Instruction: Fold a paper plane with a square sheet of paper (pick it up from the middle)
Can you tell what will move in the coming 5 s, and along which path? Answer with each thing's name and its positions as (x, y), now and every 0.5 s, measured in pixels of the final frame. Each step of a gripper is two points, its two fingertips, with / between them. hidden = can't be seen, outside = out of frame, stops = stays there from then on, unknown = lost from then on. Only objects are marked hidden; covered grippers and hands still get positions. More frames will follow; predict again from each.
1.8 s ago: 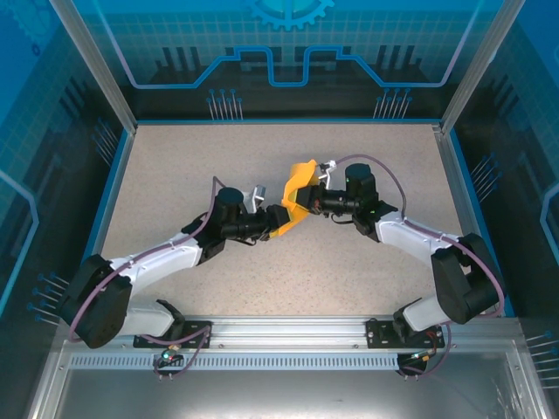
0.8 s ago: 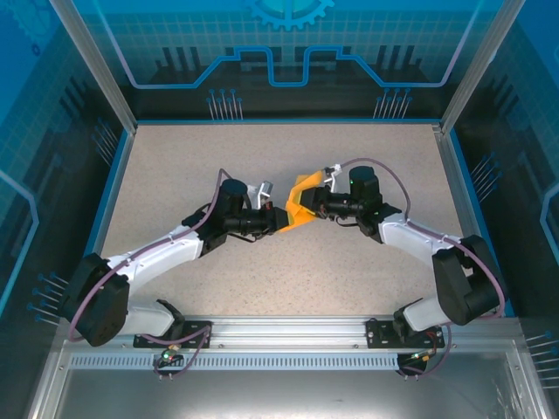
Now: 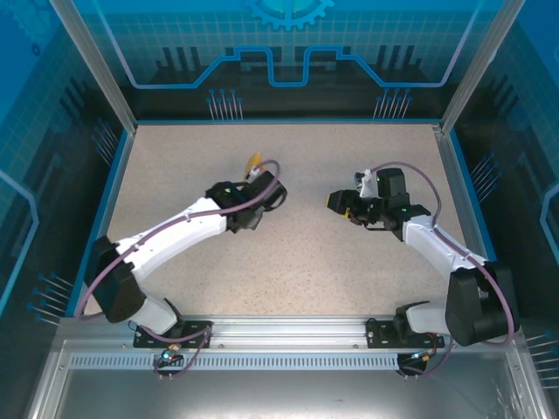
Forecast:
orange folded paper: (252, 177) (281, 223) (291, 236) stops
robot's left gripper: (240, 205)/(240, 205) (273, 241)/(273, 242) (283, 251)/(288, 265) (279, 245)/(294, 255) (242, 243)/(259, 243) (248, 244)/(264, 241) (258, 248)/(272, 244) (270, 248)/(283, 243) (274, 247)/(286, 241) (277, 241)/(284, 238) (277, 244)/(280, 243)
robot's right gripper: (326, 203)/(335, 209) (336, 201)/(345, 207) (337, 202)/(346, 209) (314, 225)/(322, 230) (289, 246)/(292, 246) (294, 250)/(296, 251) stops

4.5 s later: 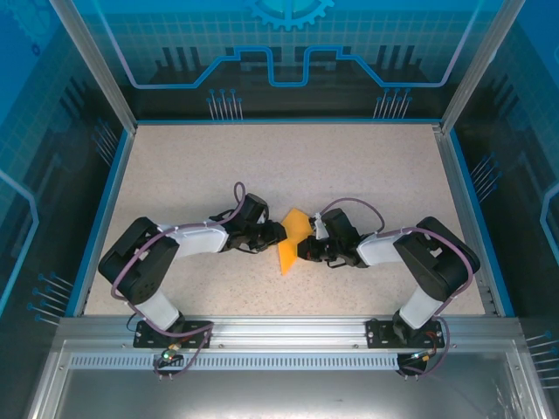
robot's left gripper: (277, 241)/(284, 238) (277, 244)/(280, 243) (276, 243)/(278, 243) (278, 240)/(281, 240) (282, 243)/(285, 243) (283, 245)/(283, 245) (280, 242)/(285, 242) (282, 242)/(282, 242) (284, 246)/(284, 246) (291, 245)/(291, 245) (294, 245)/(294, 245)

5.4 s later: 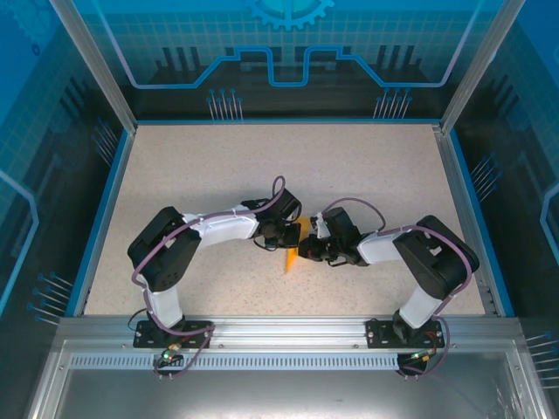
robot's left gripper: (294, 245)/(294, 245) (293, 244)/(293, 244) (293, 244)/(293, 244) (296, 242)/(296, 242) (300, 242)/(300, 242) stops
robot's right gripper: (298, 252)/(298, 252) (305, 248)/(305, 248) (306, 246)/(306, 246) (305, 247)/(305, 247) (305, 247)/(305, 247) (304, 247)/(304, 247) (305, 247)/(305, 247) (307, 245)/(307, 245) (309, 243)/(309, 243) (315, 234)/(315, 234) (310, 218)/(310, 218)

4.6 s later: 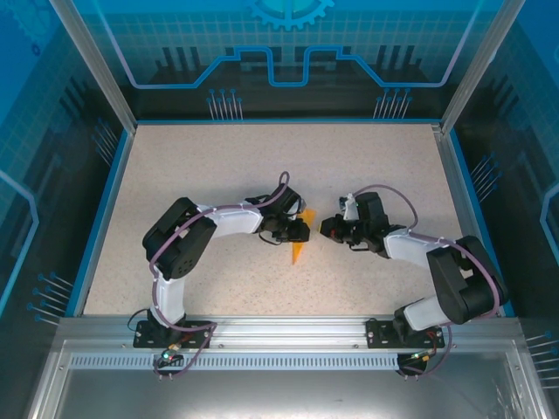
robot's left gripper: (300, 239)/(306, 239) (303, 242)/(304, 242) (300, 242)/(303, 242) (297, 240)/(300, 240) (295, 239)/(299, 239) (293, 239)/(300, 240) (286, 250)/(295, 252) (285, 256)/(291, 258) (281, 255)/(283, 256) (279, 253)/(288, 257) (286, 244)/(290, 245)
robot's right gripper: (319, 229)/(319, 229) (307, 221)/(307, 221) (302, 225)/(302, 225) (300, 223)/(300, 223) (295, 221)/(295, 221) stops

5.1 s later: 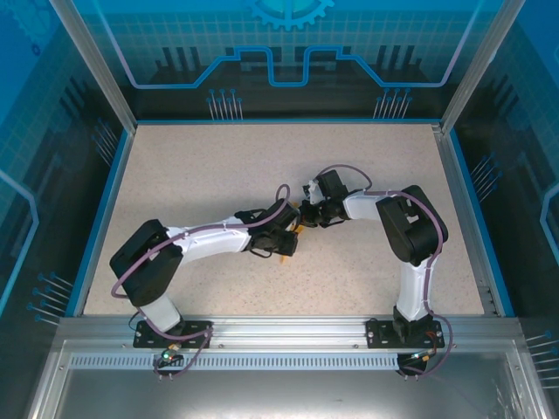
robot's right gripper: (294, 222)/(294, 222) (294, 222)/(294, 222) (294, 222)/(294, 222) (294, 222)/(294, 222) (296, 223)/(298, 223) (301, 231)/(303, 232) (297, 243)/(298, 243) (297, 238)/(297, 238) (295, 234)/(295, 234) stops

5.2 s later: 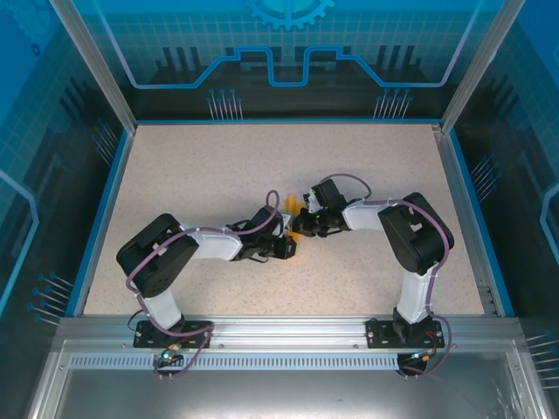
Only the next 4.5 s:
robot's left gripper: (292, 251)/(294, 252) (289, 262)/(291, 262) (282, 264)/(284, 264) (292, 257)/(294, 257) (292, 258)/(292, 258) (292, 258)/(292, 258) (292, 258)/(292, 258) (292, 258)/(292, 258) (291, 254)/(291, 254) (293, 254)/(293, 254)

